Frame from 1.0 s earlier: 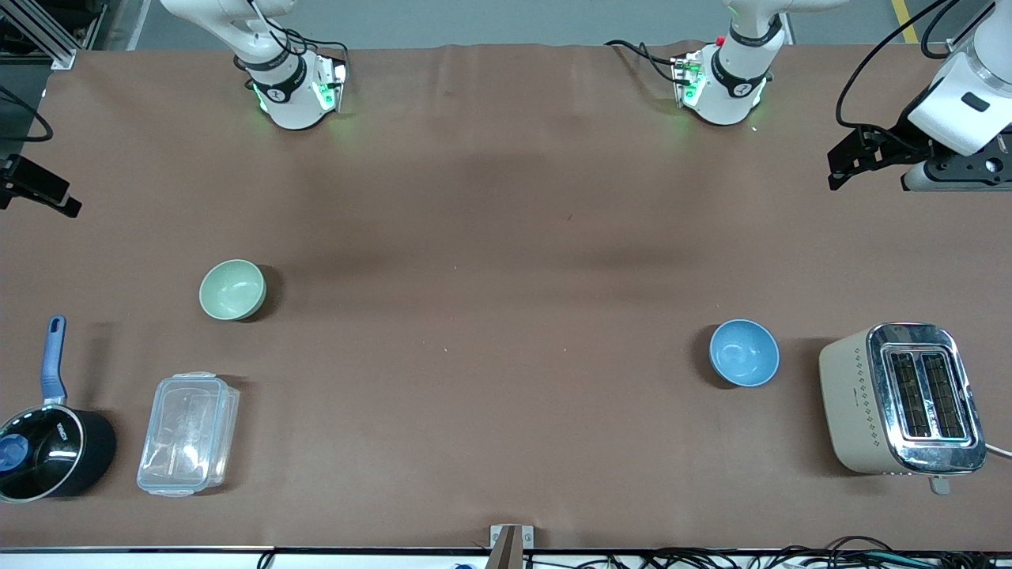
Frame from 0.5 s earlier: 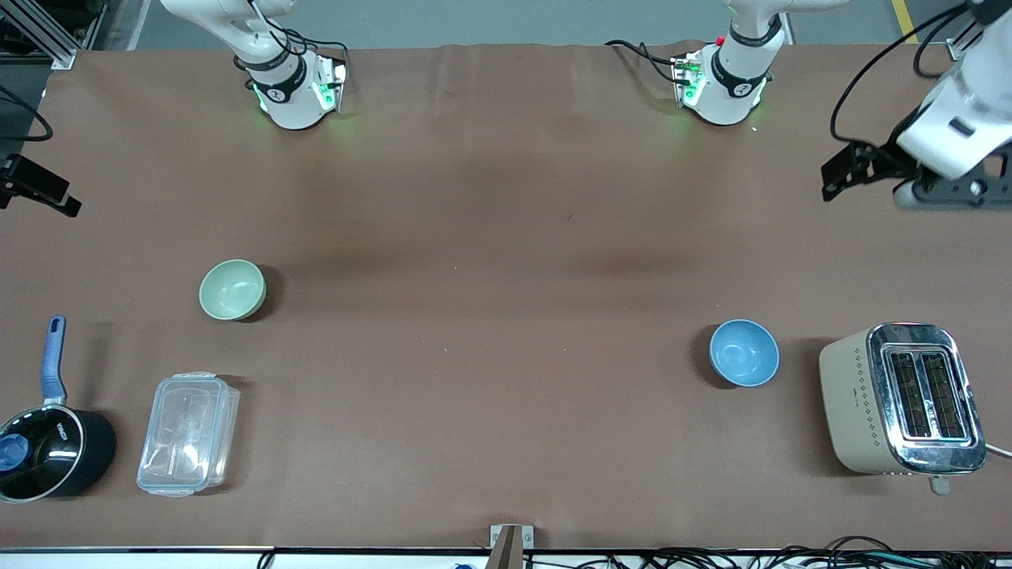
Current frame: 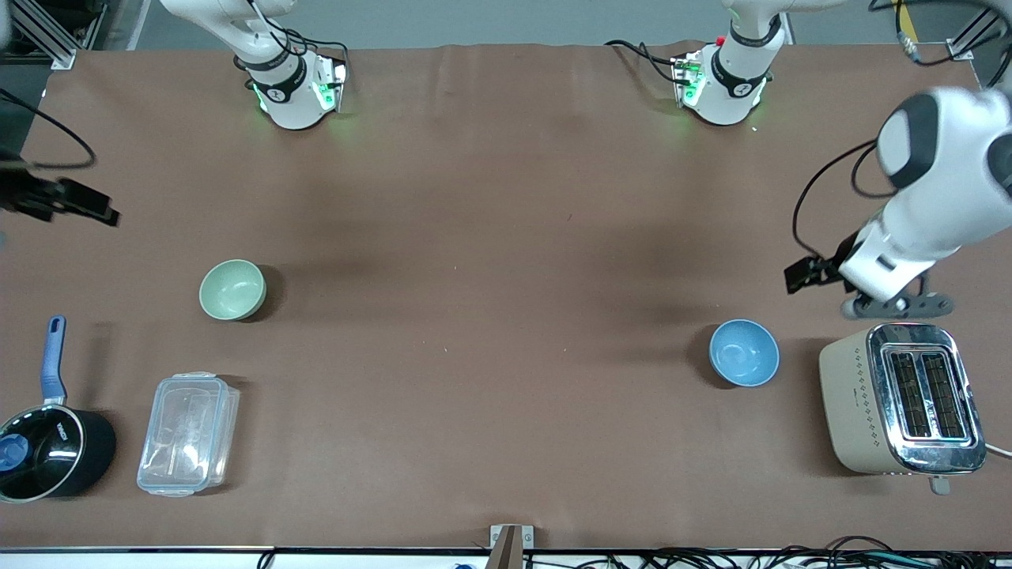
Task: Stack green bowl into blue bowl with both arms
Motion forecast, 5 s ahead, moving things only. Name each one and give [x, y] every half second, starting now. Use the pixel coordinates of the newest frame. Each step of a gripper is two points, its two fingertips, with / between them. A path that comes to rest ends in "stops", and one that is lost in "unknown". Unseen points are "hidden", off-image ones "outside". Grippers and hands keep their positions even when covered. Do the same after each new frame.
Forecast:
green bowl: [232, 291] [232, 291] [232, 291] [232, 291] [245, 286] [227, 275] [262, 278] [320, 292] [357, 292] [420, 281] [443, 278]
blue bowl: [743, 352] [743, 352] [743, 352] [743, 352] [726, 357] [612, 338] [509, 299] [475, 283] stops
robot's left gripper: [791, 288]/[844, 287] [769, 329]/[814, 326] [755, 344]/[790, 342] [760, 349]/[779, 348] [755, 356]/[758, 356] [647, 336]/[649, 336] [526, 289]/[528, 288] [502, 276]/[504, 275] [496, 297]/[521, 293] [603, 323]/[654, 307] [720, 279]/[784, 267]
robot's right gripper: [56, 216]/[115, 220] [127, 281]/[174, 279] [176, 288]/[216, 288] [199, 289]/[221, 289] [218, 287]/[221, 287] [204, 277]/[206, 277] [226, 278]/[228, 278] [297, 294]/[299, 294] [324, 295]/[326, 295] [394, 282]/[396, 282] [439, 265]/[441, 265]

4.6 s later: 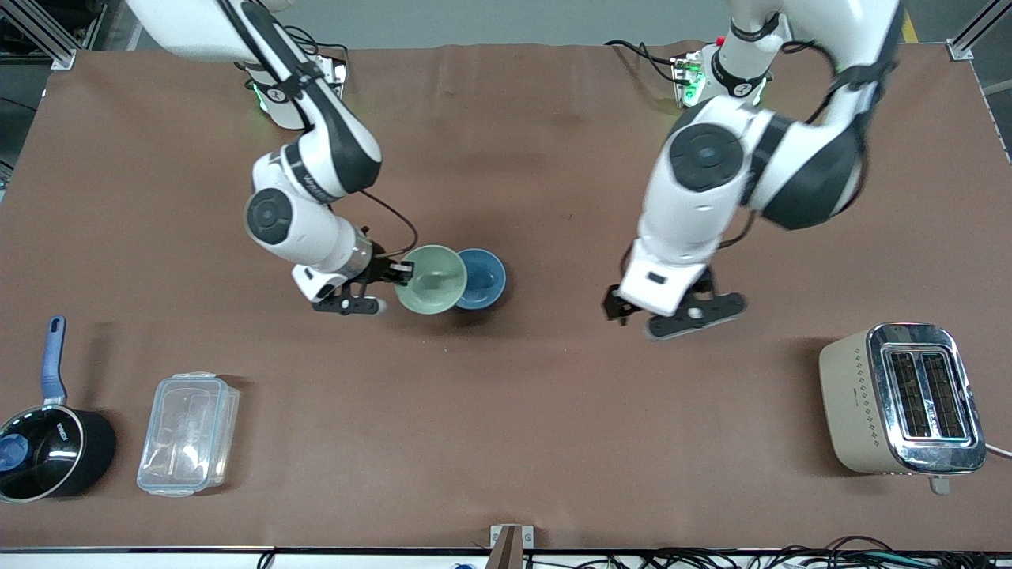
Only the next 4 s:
green bowl: [430, 280] [445, 277] [459, 275] [474, 272] stops
robot's left gripper: [623, 320]/[676, 305] [731, 270]/[796, 258] [810, 221]/[880, 217] [843, 203]/[912, 203] [840, 208]/[908, 208] [840, 209]/[908, 209] [840, 210]/[909, 210] [839, 211]/[908, 212] [847, 210]/[917, 211]
robot's right gripper: [404, 280]/[406, 280] [440, 264]/[442, 264] [449, 263]/[451, 263] [446, 266]/[452, 266] [430, 274]/[450, 275] [341, 271]/[387, 276] [136, 248]/[192, 259] [9, 193]/[75, 200] [26, 209]/[92, 215]

